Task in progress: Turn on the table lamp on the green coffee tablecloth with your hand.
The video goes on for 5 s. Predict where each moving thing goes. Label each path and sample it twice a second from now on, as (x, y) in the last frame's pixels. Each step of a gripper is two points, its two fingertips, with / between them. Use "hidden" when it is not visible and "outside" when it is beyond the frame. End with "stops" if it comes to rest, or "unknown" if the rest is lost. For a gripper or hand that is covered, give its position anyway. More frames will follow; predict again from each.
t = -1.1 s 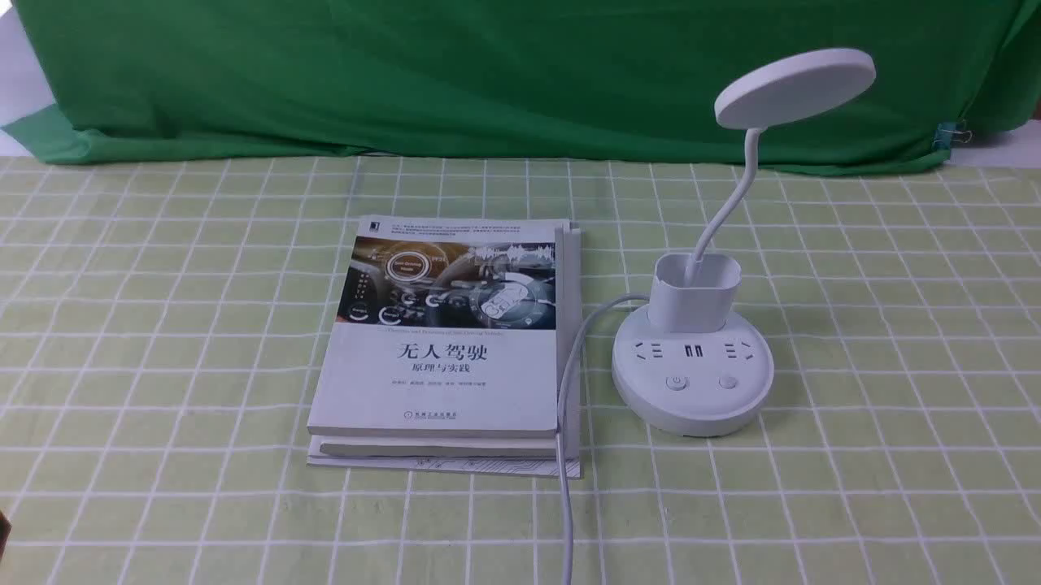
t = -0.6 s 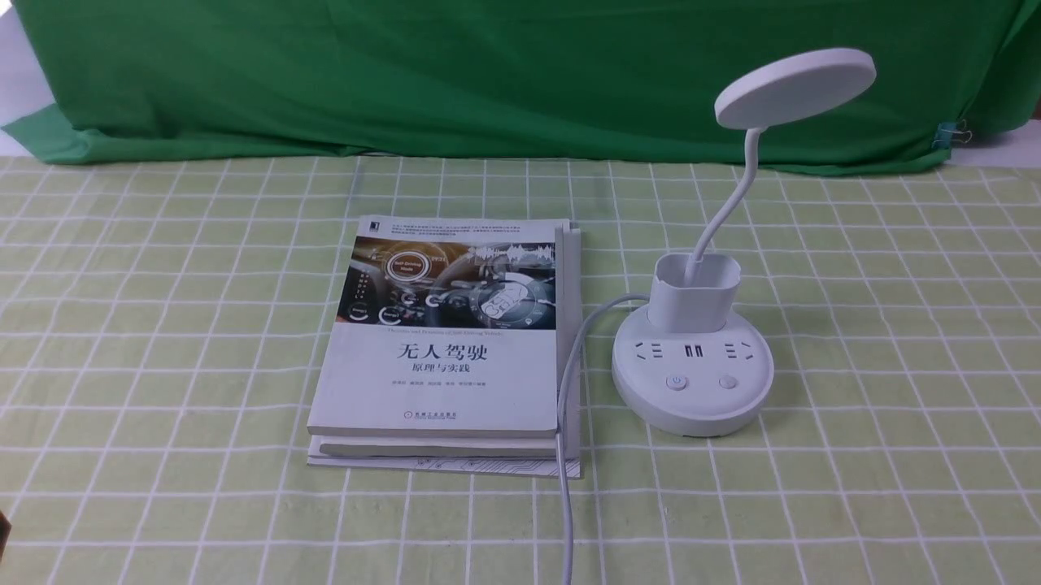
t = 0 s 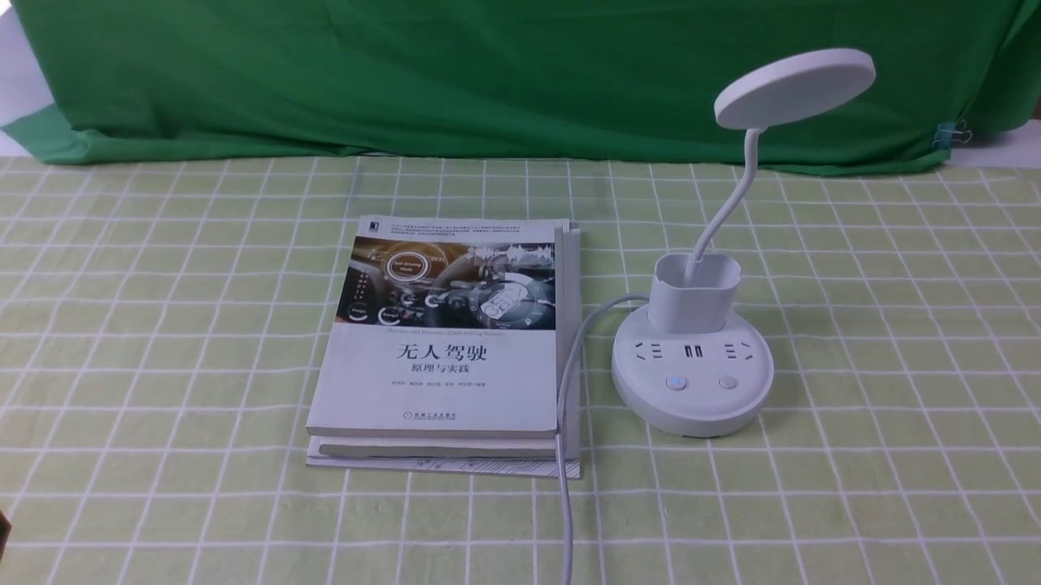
robot's right gripper: outside outside outside (900, 422)/(904, 421) (740, 372)/(743, 371) (730, 358)/(733, 357) (721, 368)/(724, 367) (737, 356)/(740, 355) (840, 413)/(844, 411) (941, 383)/(950, 381) outside

